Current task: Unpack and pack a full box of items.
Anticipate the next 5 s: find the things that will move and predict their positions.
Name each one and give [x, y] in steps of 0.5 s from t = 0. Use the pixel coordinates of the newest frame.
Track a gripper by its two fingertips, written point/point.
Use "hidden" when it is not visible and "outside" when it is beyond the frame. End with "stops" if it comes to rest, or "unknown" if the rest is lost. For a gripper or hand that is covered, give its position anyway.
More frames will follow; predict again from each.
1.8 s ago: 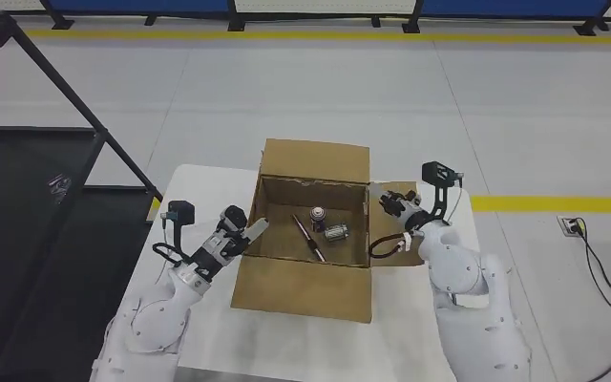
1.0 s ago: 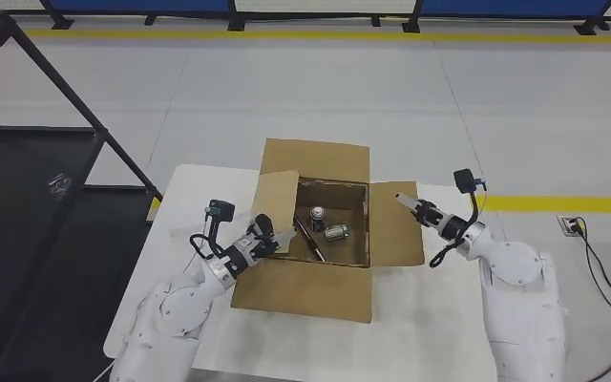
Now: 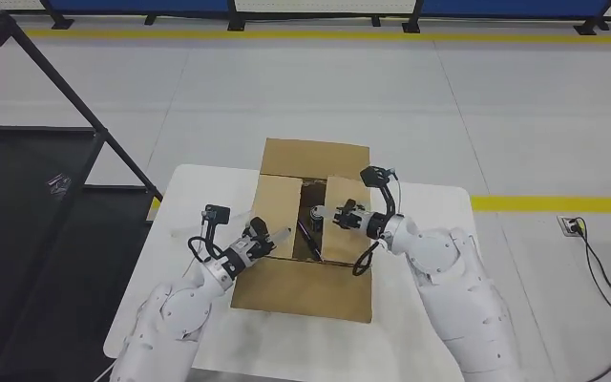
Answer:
robot's left gripper: [259, 223]/[289, 230] [255, 218]/[284, 225] [210, 222]/[234, 233] [216, 273]/[231, 282] [241, 292]/[246, 298] [247, 281]/[246, 284] [243, 254]/[238, 259] [243, 235]/[252, 240] [248, 227]/[270, 233] [255, 226]/[280, 232] [257, 227]/[283, 232]
robot's right gripper: [315, 209]/[347, 208] [315, 211]/[348, 213] [319, 199]/[350, 203] [339, 177]/[365, 194] [374, 143]/[389, 179] [363, 141]/[378, 178] [363, 138]/[368, 175] [368, 129]/[370, 164] [369, 132]/[368, 157] [363, 158]/[360, 181] [344, 176]/[348, 204]

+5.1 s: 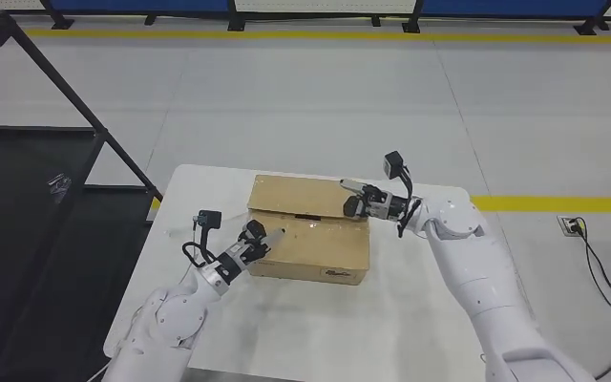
clear tape strip: [208, 225] [208, 225] [208, 225] [208, 225] [208, 225] [206, 224] [195, 214] [183, 199] [186, 184] [214, 173] [254, 176]
robot's left gripper: [257, 226]/[283, 231] [242, 217]/[266, 221] [201, 228]/[224, 229] [195, 231]/[213, 223] [207, 250]/[209, 222] [221, 234]/[214, 201] [211, 212]/[195, 185] [203, 194]/[189, 175] [208, 182]/[196, 167] [228, 180]/[222, 167] [242, 182]/[241, 170]
robot's right gripper: [343, 180]/[346, 206] [347, 189]/[349, 215] [348, 192]/[349, 218] [348, 192]/[349, 218] [348, 192]/[349, 218] [348, 192]/[349, 218] [348, 192]/[349, 218] [348, 192]/[349, 218] [348, 192]/[349, 218] [348, 192]/[349, 218] [353, 193]/[353, 216]

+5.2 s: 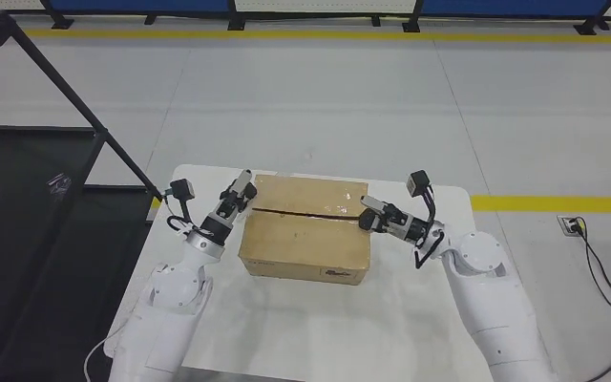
clear tape strip: [271, 179] [270, 196] [270, 205] [272, 208] [274, 209] stops
robot's left gripper: [247, 184]/[247, 172] [258, 187]/[261, 174] [257, 186]/[259, 173] [258, 183]/[258, 169] [260, 179]/[260, 168] [264, 172]/[264, 164] [261, 171]/[255, 161] stops
robot's right gripper: [363, 197]/[361, 217] [364, 210]/[363, 227] [350, 223]/[358, 227] [335, 253]/[345, 240] [316, 265]/[325, 245] [314, 259]/[324, 242] [319, 227]/[336, 219] [309, 232]/[332, 220] [312, 228]/[339, 216] [285, 256]/[319, 221] [289, 238]/[302, 227]

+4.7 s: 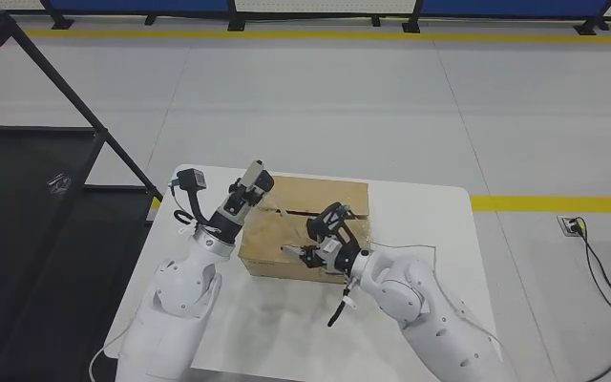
clear tape strip: [279, 210] [276, 208] [279, 219] [303, 231] [303, 184] [297, 148] [299, 145] [290, 147] [281, 154] [271, 169] [264, 178]
robot's left gripper: [264, 174]/[257, 163] [262, 171]/[254, 160] [248, 169]/[239, 156] [219, 173]/[207, 159] [208, 202]/[195, 193] [207, 212]/[186, 203] [202, 216]/[186, 206] [229, 219]/[214, 205] [232, 219]/[217, 203] [253, 222]/[229, 189] [261, 214]/[246, 190]
robot's right gripper: [281, 251]/[311, 223] [297, 232]/[297, 232] [316, 210]/[316, 210] [324, 195]/[324, 194] [319, 155]/[319, 155] [309, 120]/[309, 120] [309, 120]/[309, 120] [297, 118]/[298, 118] [298, 123]/[299, 123] [283, 139]/[283, 138] [277, 146]/[278, 145]

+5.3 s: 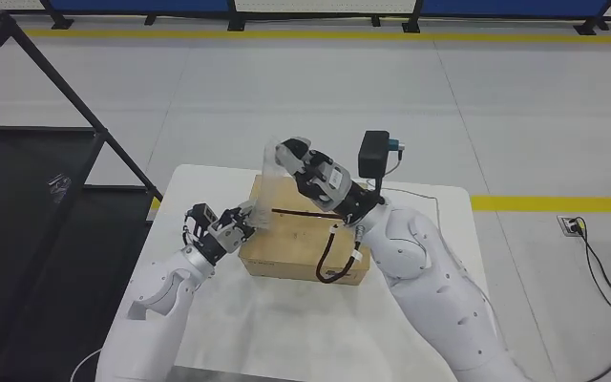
clear tape strip: [267, 182] [268, 179] [269, 178] [270, 178] [274, 180] [272, 181] [268, 179] [269, 176] [274, 172] [284, 165] [281, 169]
robot's left gripper: [265, 212]/[256, 196] [270, 234]/[249, 196] [273, 226]/[257, 200] [268, 212]/[267, 211] [270, 226]/[253, 199] [276, 243]/[246, 201] [283, 246]/[248, 202] [285, 243]/[246, 200] [284, 240]/[247, 206] [282, 234]/[260, 217] [271, 227]/[230, 210]
robot's right gripper: [277, 146]/[278, 146] [278, 144]/[279, 143] [278, 142]/[279, 142] [280, 142]/[280, 141] [281, 139]/[281, 138] [280, 133]/[280, 132] [279, 130]/[280, 130] [283, 127]/[283, 127] [288, 122]/[289, 121] [299, 110]/[299, 110] [296, 112]/[297, 111]

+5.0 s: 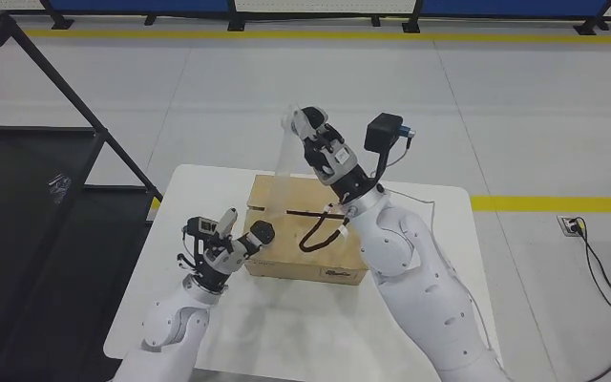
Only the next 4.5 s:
clear tape strip: [281, 169] [276, 170] [274, 171] [279, 172] [279, 179] [278, 187] [277, 196] [273, 201] [268, 205] [264, 207]
robot's left gripper: [271, 227]/[230, 210] [277, 225]/[224, 196] [285, 223]/[234, 190] [282, 211]/[259, 194] [274, 204]/[266, 199] [263, 195]/[263, 194] [251, 187]/[251, 186] [245, 185]/[245, 184] [243, 195]/[243, 194] [242, 197]/[242, 197]
robot's right gripper: [296, 112]/[297, 111] [283, 118]/[284, 118] [281, 123]/[282, 123] [287, 123]/[287, 123] [288, 122]/[288, 122] [282, 130]/[298, 119] [289, 141]/[320, 121] [321, 136]/[355, 123] [350, 140]/[385, 138] [344, 144]/[379, 142]

